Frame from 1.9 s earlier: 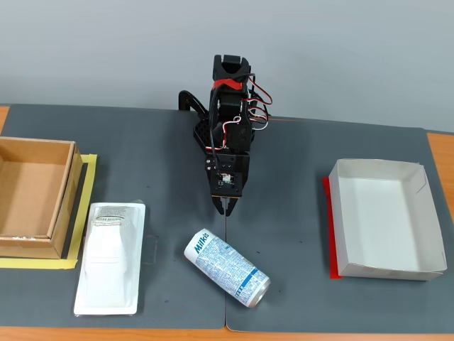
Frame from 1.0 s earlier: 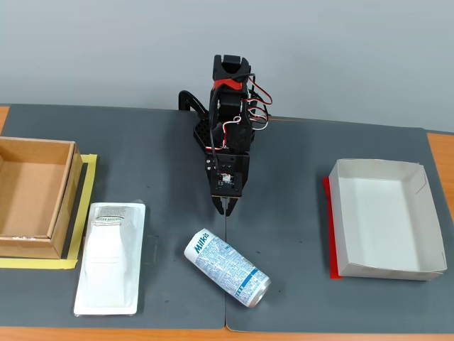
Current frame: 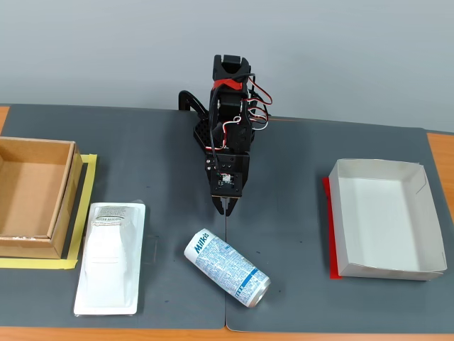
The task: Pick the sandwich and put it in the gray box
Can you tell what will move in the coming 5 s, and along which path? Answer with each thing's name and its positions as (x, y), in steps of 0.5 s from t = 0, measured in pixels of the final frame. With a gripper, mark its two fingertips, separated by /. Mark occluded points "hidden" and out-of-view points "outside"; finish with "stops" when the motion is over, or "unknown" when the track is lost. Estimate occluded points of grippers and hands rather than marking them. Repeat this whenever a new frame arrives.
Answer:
gripper: (223, 216)/(223, 216) (223, 216)/(223, 216) (223, 216)/(223, 216) (223, 216)/(223, 216) (225, 206)/(225, 206) (204, 181)/(203, 181) (173, 161)/(172, 161) (152, 169)/(120, 157) (127, 189)/(86, 178) (137, 216)/(95, 213) (141, 226)/(100, 225)

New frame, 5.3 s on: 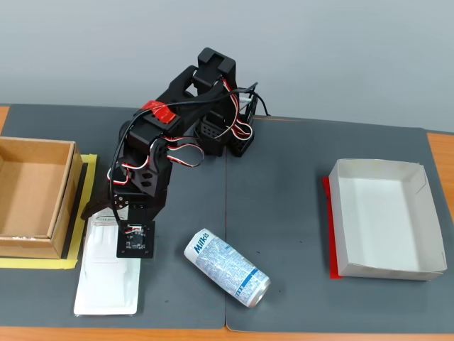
white wrapped sandwich: (110, 257) (110, 257) (110, 257) (111, 256) (112, 257) (110, 258) (116, 260) (123, 253) (224, 237) (331, 203) (402, 156)
gripper: (141, 227)/(100, 226) (137, 233)/(96, 233) (137, 242)/(97, 242) (137, 242)/(99, 243) (136, 244)/(118, 244) (133, 244)/(126, 244) (132, 241)/(125, 241) (139, 223)/(131, 223) (212, 215)/(206, 216) (340, 167)/(338, 169) (387, 129)/(385, 133)

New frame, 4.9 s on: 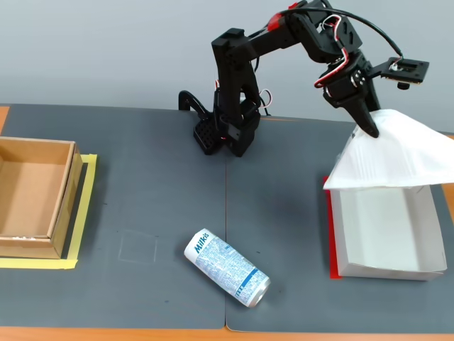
white wrapped sandwich: (394, 156) (431, 160) (423, 180) (415, 198) (403, 205) (375, 222) stops
gripper: (380, 132)/(379, 136) (424, 131)/(422, 136) (412, 161)/(407, 165) (411, 163)/(403, 169) (403, 164)/(385, 176) (402, 164)/(378, 179) (357, 181)/(346, 186) (286, 179)/(286, 179) (251, 195)/(251, 195) (235, 211)/(234, 211) (227, 218)/(227, 218)

